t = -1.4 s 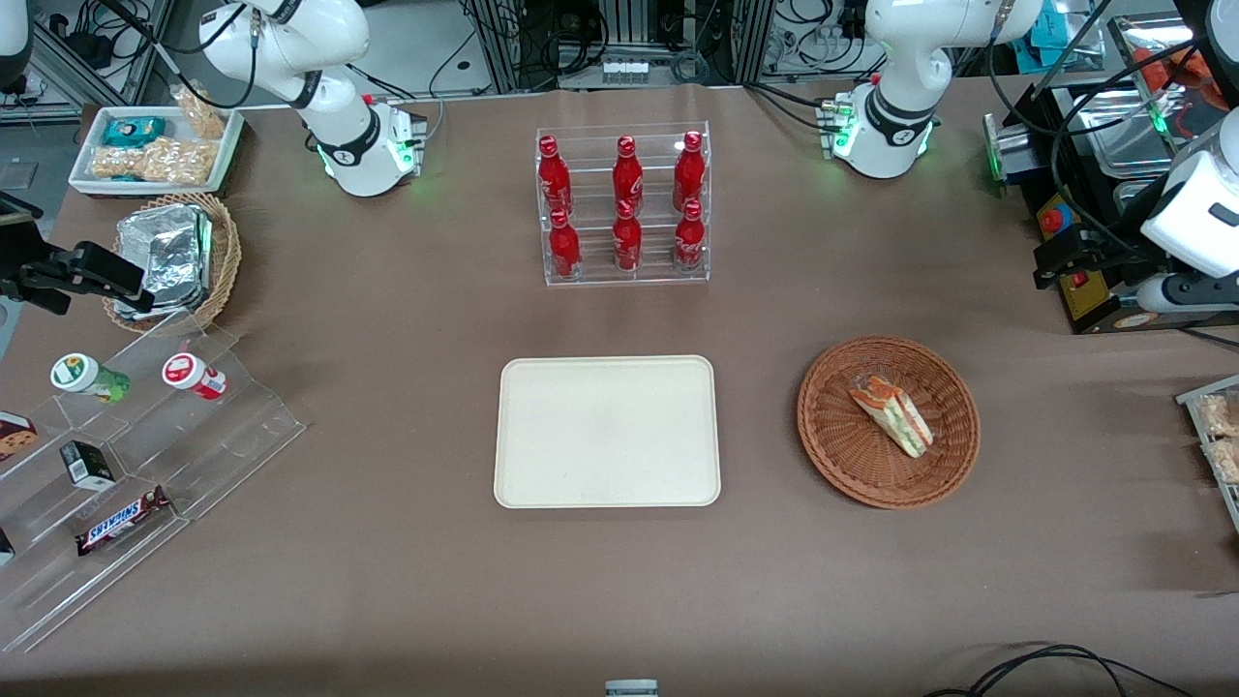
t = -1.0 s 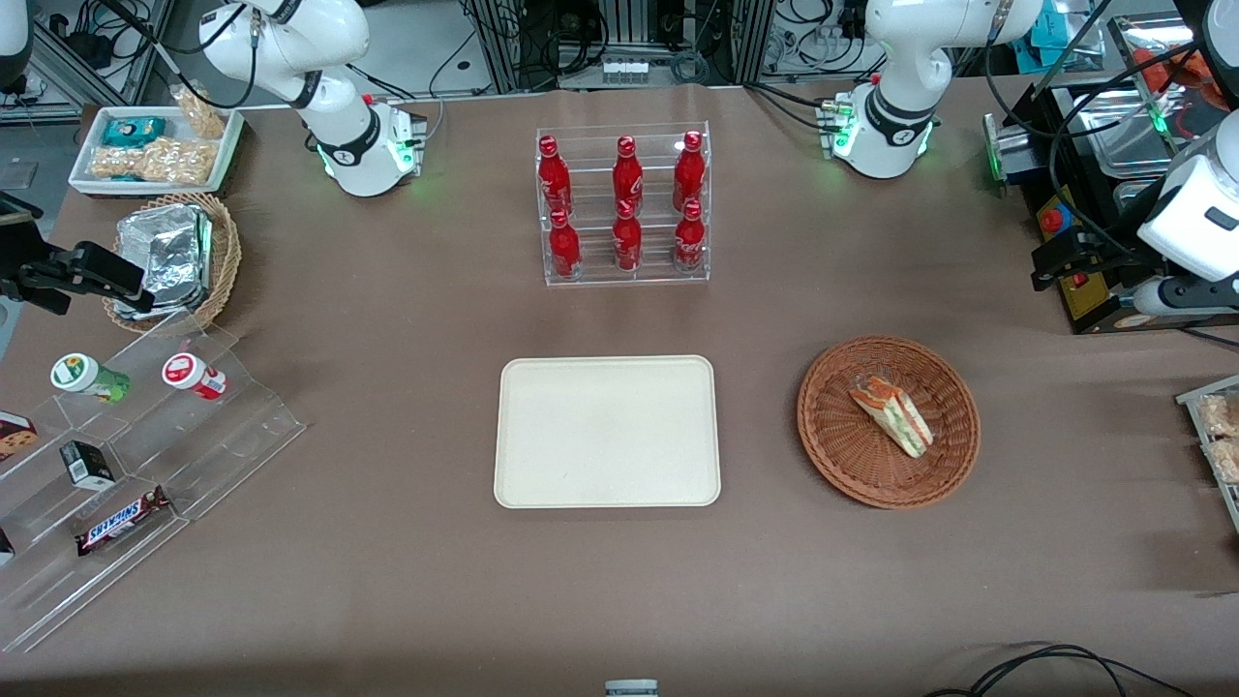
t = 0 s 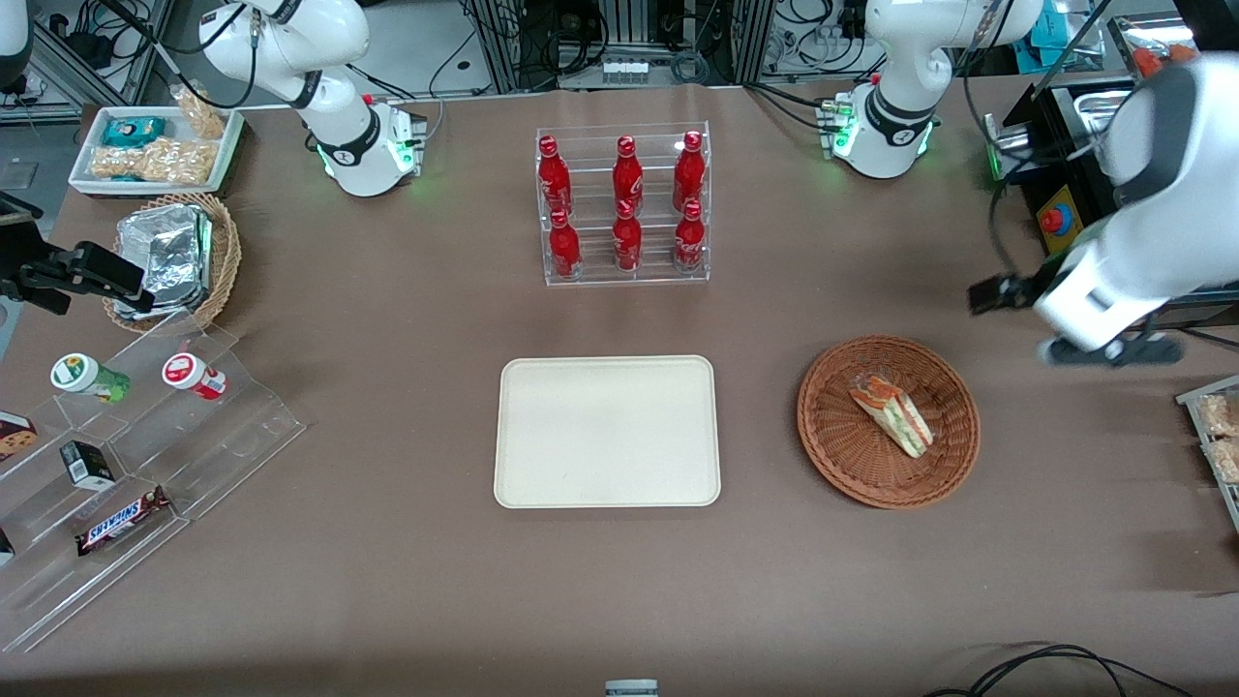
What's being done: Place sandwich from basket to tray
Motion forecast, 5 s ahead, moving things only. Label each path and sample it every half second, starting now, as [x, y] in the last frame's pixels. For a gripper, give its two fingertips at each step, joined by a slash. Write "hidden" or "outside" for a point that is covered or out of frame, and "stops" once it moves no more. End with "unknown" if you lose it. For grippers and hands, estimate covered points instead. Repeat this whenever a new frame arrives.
wrapped triangular sandwich: [892, 414] [892, 414] [892, 414] [892, 413] [884, 409] [790, 423] [697, 436] [630, 442] [612, 441] stops
gripper: [975, 310]/[1046, 308] [897, 379]/[951, 366] [894, 409]/[920, 366] [887, 427]/[908, 384] [893, 403]/[899, 392] [854, 401]/[859, 396] [708, 424]/[715, 423] [623, 404]/[629, 403] [607, 419]/[613, 418] [589, 423]/[617, 416] [618, 391]/[677, 379]

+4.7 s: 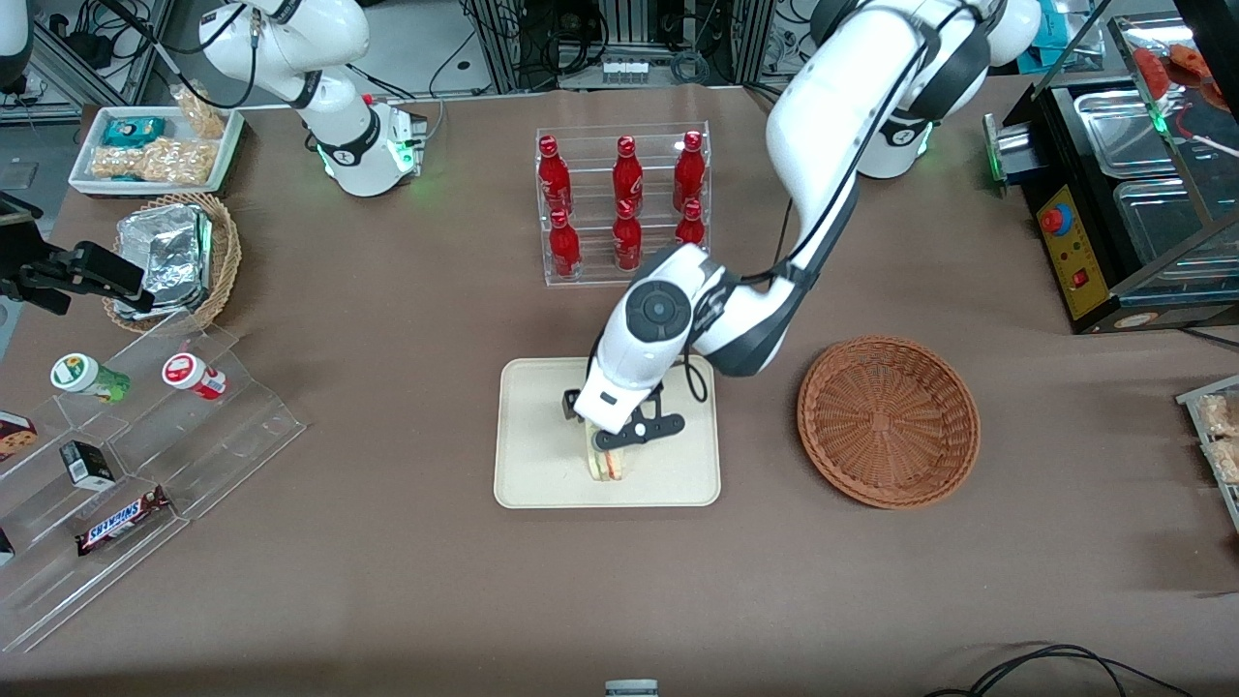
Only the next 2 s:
gripper: [582, 416]/[625, 406] [656, 382]/[717, 366] [775, 391]/[832, 362] [879, 360]/[938, 328] [975, 317]/[1041, 291]

